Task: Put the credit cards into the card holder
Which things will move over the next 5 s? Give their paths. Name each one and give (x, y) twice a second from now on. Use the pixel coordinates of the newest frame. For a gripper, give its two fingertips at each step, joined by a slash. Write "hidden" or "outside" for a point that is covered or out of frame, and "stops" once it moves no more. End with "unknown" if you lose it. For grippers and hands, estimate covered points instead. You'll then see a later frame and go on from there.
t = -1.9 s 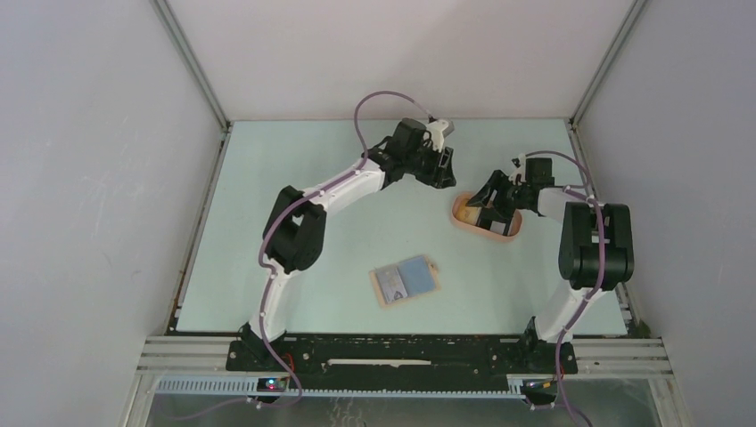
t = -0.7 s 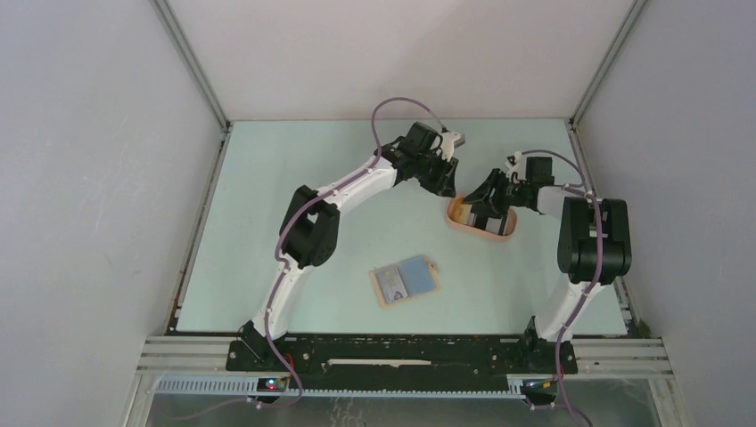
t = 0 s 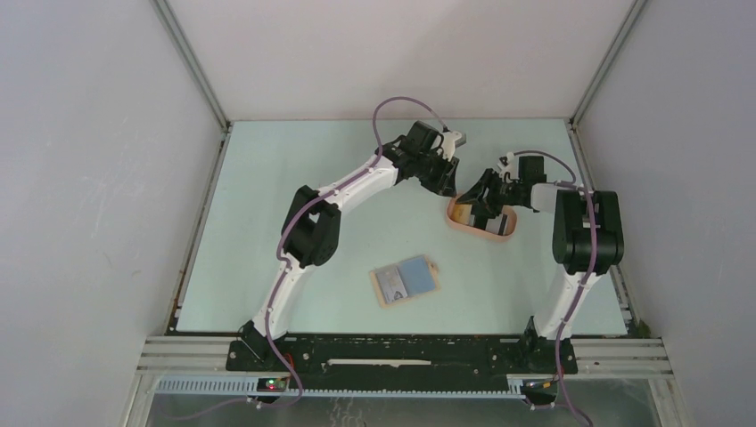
robot's right gripper: (457, 201)/(464, 210) (457, 202)/(464, 211) (464, 200)/(470, 209) (470, 200)/(475, 208) (475, 203)/(478, 208) (478, 202)/(482, 208) (481, 204)/(485, 209) (486, 205)/(489, 210) (490, 206)/(491, 209) (494, 210)/(494, 210) (507, 204)/(507, 204)

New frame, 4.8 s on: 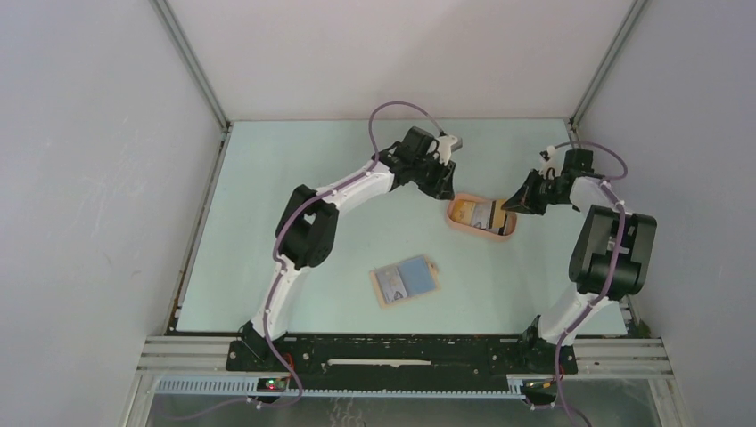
orange credit card with black stripe: (500, 216) (494, 205) (448, 233) (428, 251) (425, 251) (423, 247) (423, 245) (425, 243) (422, 252) (415, 271) (408, 289)
robot's left gripper: (447, 194)/(453, 198) (432, 184)/(446, 198) (406, 255)/(416, 275) (400, 249)/(406, 264) (407, 254)/(411, 261) (414, 259)/(417, 265) (412, 251)/(416, 256) (423, 246)/(425, 248) (416, 243)/(416, 243) (393, 270)/(393, 270) (392, 294)/(392, 294)
robot's right gripper: (504, 207)/(504, 207) (498, 197)/(498, 197) (453, 225)/(453, 225) (432, 242)/(432, 242) (428, 243)/(428, 243) (426, 240)/(426, 240) (425, 235)/(425, 235) (430, 231)/(430, 231) (432, 232)/(431, 229) (439, 238)/(441, 227) (426, 258)/(428, 251)

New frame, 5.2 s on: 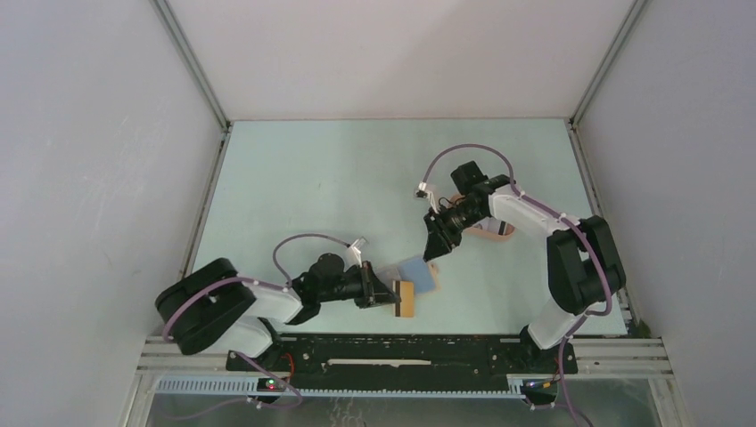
orange credit card with black stripe: (404, 298) (404, 297) (404, 296) (404, 293) (405, 287) (406, 281) (409, 279) (412, 278) (416, 277) (420, 276) hidden
robot's left gripper: (399, 298)/(399, 298) (404, 293)/(404, 293) (401, 297)/(401, 297) (399, 293)/(399, 293) (400, 287)/(400, 287) (402, 280)/(402, 280) (405, 278)/(405, 278) (408, 279)/(408, 279) (414, 277)/(414, 277) stops
robot's right gripper: (424, 259)/(426, 255) (421, 265)/(422, 262) (421, 264)/(423, 262) (421, 264)/(423, 262) (421, 264)/(422, 261) (421, 263)/(422, 260) (422, 261)/(423, 259) (422, 260)/(423, 257) (422, 257)/(423, 255) (423, 274)/(423, 270) (418, 293)/(417, 289)

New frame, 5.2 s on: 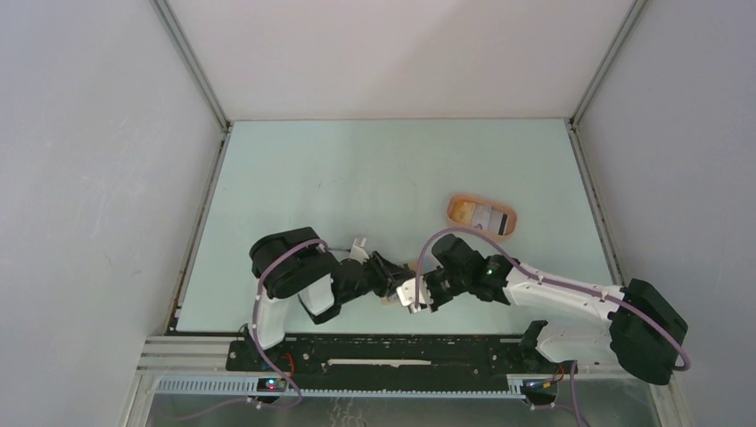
robot's left gripper: (413, 277)/(415, 273) (413, 277)/(415, 272) (413, 276)/(415, 272) (412, 275)/(415, 271) (410, 274)/(412, 270) (398, 276)/(401, 272) (379, 262)/(383, 261) (372, 251)/(377, 254) stops
robot's right gripper: (415, 297)/(414, 295) (403, 293)/(403, 293) (404, 288)/(404, 288) (409, 283)/(409, 283) (415, 279)/(415, 279) (419, 281)/(419, 281) (411, 262)/(415, 241) (406, 276)/(416, 252) (408, 275)/(419, 250) (410, 267)/(420, 247) (413, 263)/(424, 245)

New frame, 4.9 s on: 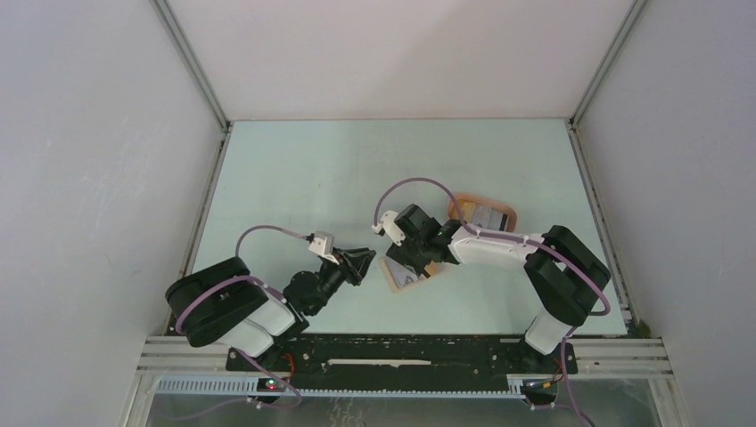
robot's left gripper: (369, 248)/(374, 250) (369, 248)/(374, 250) (369, 248)/(374, 250) (366, 238)/(372, 242) (347, 230)/(372, 247) (365, 244)/(386, 256) (377, 245)/(390, 254) (381, 248)/(391, 255) (401, 248)/(402, 248) (417, 254)/(417, 254) (415, 259)/(415, 259)
robot's right gripper: (412, 264)/(423, 245) (412, 260)/(422, 244) (415, 256)/(425, 242) (412, 255)/(423, 235) (425, 250)/(432, 243) (426, 263)/(435, 258) (429, 261)/(439, 256) stops

